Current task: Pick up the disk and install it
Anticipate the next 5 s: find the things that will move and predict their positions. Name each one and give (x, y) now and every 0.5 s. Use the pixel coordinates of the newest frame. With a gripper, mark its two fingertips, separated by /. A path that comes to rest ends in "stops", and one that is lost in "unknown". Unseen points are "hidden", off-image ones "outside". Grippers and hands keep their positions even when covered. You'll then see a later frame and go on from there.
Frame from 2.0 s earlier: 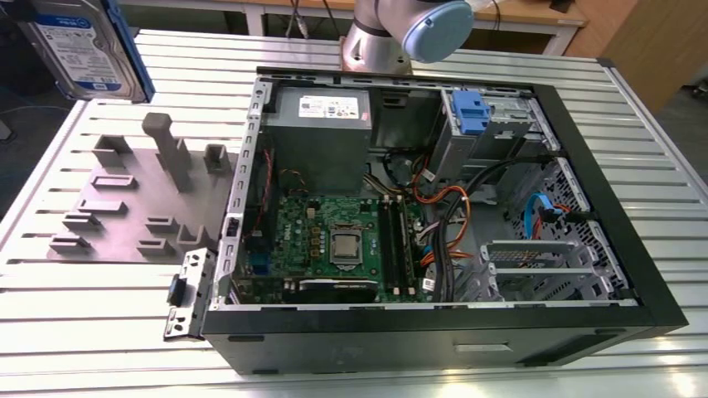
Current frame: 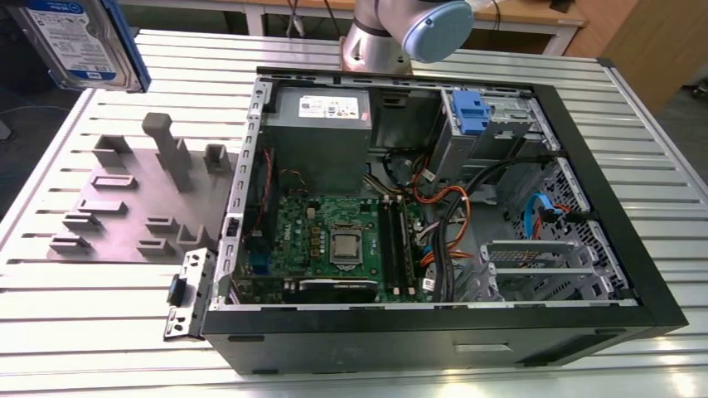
gripper: outside/(25, 6) outside/(23, 2) outside outside stops

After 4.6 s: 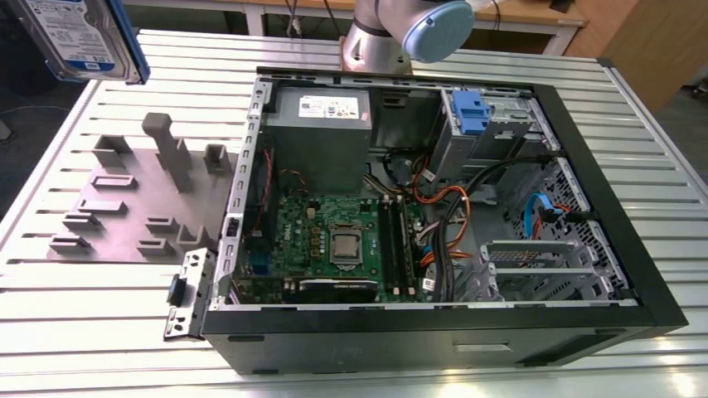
hard disk in blue caddy: (75, 34) (75, 32) (73, 28) (71, 24) (68, 20) (66, 16) (64, 13) (62, 10) (60, 7) stops

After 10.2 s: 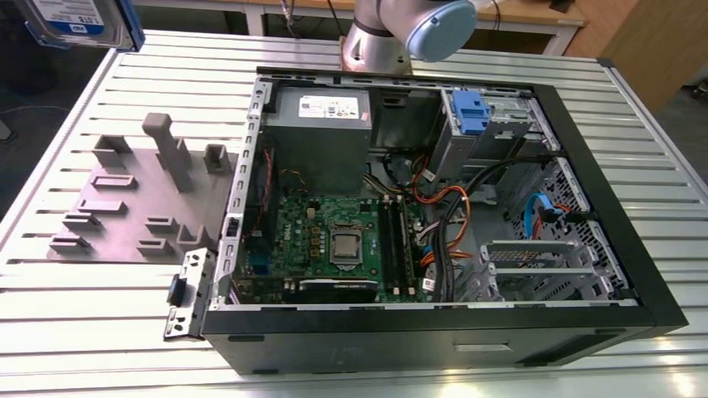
hard disk in blue caddy: (70, 9) (72, 9) (75, 9) (78, 9) (81, 9) (83, 9) (83, 9) (82, 10) (85, 11) (88, 11) (93, 11)

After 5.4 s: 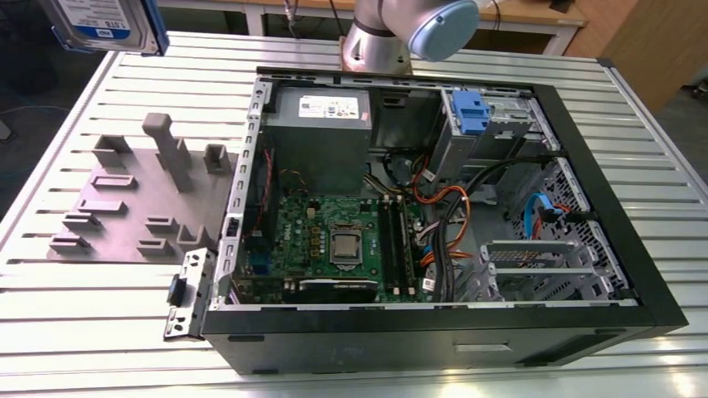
hard disk in blue caddy: (96, 11) (100, 11) (103, 11) (106, 11) (110, 11) (112, 11) (114, 11) (116, 11) (118, 11) (122, 11) (125, 11)

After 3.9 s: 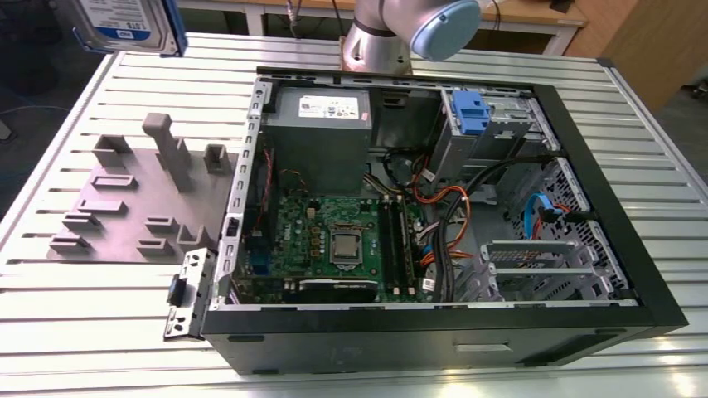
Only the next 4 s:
hard disk in blue caddy: (117, 11) (121, 11) (125, 11) (128, 11) (133, 11) (138, 11) (142, 12) (147, 12) (150, 12)

